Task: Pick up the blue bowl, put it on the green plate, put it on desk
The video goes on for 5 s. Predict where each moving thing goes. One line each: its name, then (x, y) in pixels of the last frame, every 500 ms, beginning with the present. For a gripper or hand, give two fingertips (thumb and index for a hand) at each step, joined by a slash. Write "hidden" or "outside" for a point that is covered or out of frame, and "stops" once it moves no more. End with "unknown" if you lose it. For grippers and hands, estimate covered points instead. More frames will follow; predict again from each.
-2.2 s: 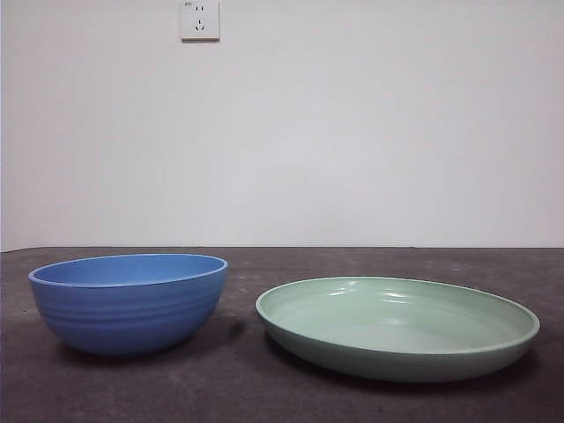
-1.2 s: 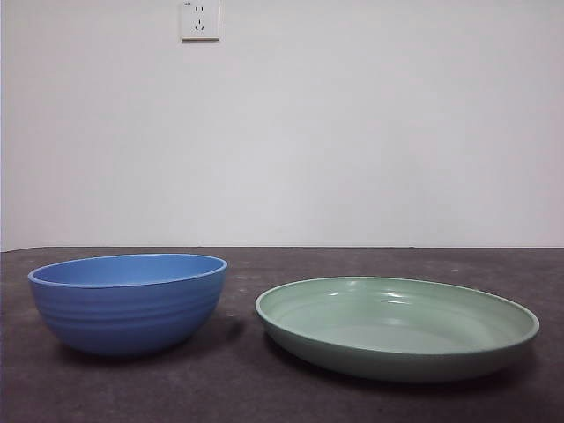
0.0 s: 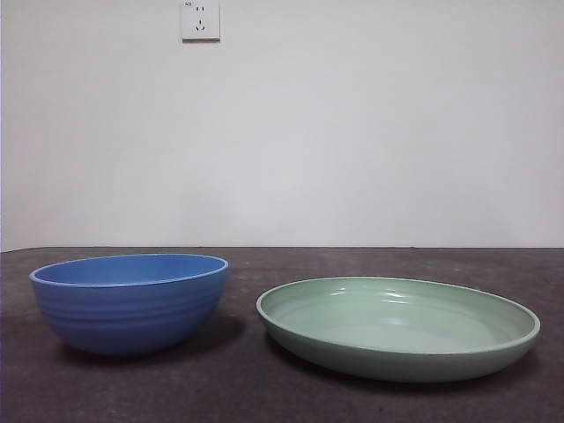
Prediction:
blue bowl: (128, 304) (128, 304) (128, 304) (128, 304) (128, 304) (128, 304) (128, 304) (136, 292) (160, 250) (251, 213) (349, 227)
left gripper: outside outside (78, 16)/(145, 0) (45, 88)/(124, 26) (37, 194)/(125, 136) (37, 283)/(132, 235) (50, 302)/(110, 286) (63, 289)/(85, 292) (89, 253)/(100, 251) (181, 221)/(190, 216) (274, 232)/(282, 227)

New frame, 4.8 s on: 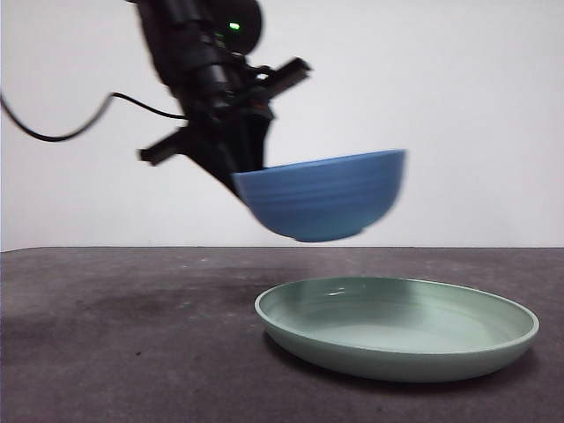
blue bowl: (320, 195) (398, 280) (390, 290) (388, 294) (388, 294) (388, 294) (388, 294) (388, 294) (388, 294) (388, 294) (377, 286)
green plate: (397, 329) (397, 329) (397, 329) (397, 329) (397, 329) (397, 329) (397, 329) (397, 329) (397, 329) (398, 329) (388, 321)
left gripper: (249, 205)/(257, 199) (315, 278)/(323, 272) (307, 282)/(321, 276) (284, 267)/(355, 242) (268, 173)/(340, 150) outside outside outside outside outside outside
right gripper: outside outside outside outside outside outside outside (535, 169)/(562, 187) (492, 275)/(556, 291) (474, 308)/(525, 315) (476, 305)/(493, 300)

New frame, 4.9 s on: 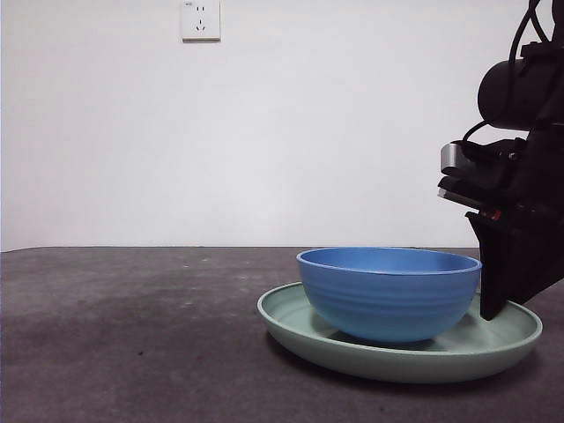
blue bowl: (389, 294) (337, 262) (262, 234) (238, 282) (234, 291) stops
green plate: (400, 330) (348, 295) (263, 266) (237, 315) (232, 324) stops
right gripper: (486, 318)/(504, 313) (440, 273)/(455, 268) (367, 252)/(381, 248) (345, 301)/(361, 296) (362, 263)/(425, 273) (468, 66)/(546, 65) outside outside outside outside outside

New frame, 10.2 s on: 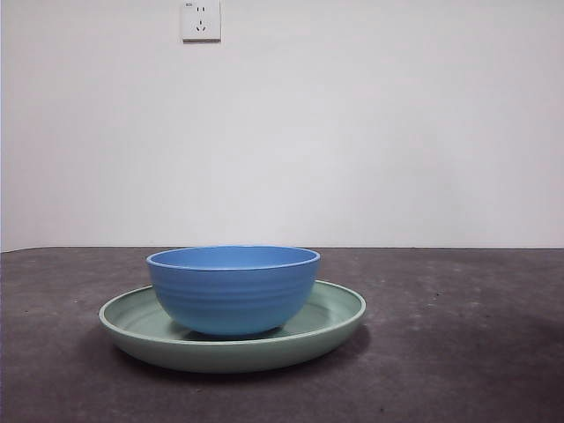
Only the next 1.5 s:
blue bowl: (234, 291) (232, 291) (250, 284) (285, 273)
green plate: (232, 324) (230, 325) (255, 319) (301, 308)
human hand: outside outside (369, 250)/(376, 290) (373, 234)/(420, 273)

